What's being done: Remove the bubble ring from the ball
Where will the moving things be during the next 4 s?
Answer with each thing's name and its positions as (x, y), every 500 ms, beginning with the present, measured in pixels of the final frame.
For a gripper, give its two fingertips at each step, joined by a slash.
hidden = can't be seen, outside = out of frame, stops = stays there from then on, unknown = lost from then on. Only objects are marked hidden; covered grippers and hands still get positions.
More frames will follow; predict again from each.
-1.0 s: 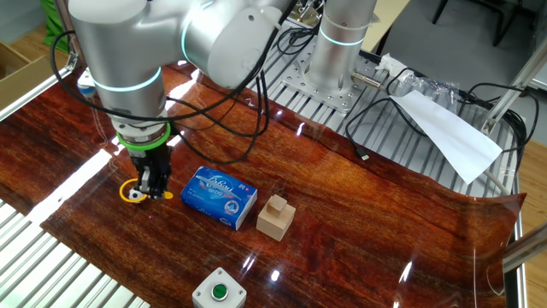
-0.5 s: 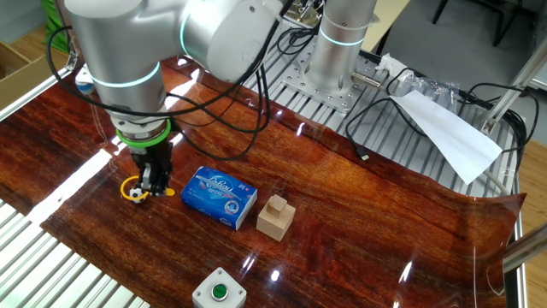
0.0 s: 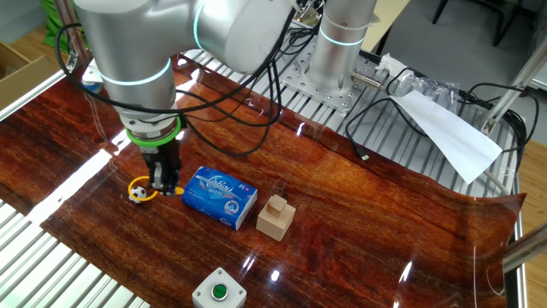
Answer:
yellow bubble ring: (154, 189) (160, 197) (166, 204) (173, 217) (177, 229) (177, 233) (178, 237) stops
black robot gripper: (167, 194)/(168, 188) (177, 197)/(176, 192) (187, 200)/(184, 195) (193, 208)/(188, 203) (197, 216)/(190, 211) (197, 220)/(189, 215) (197, 222)/(190, 217) (202, 223)/(185, 214) (202, 219)/(182, 209)

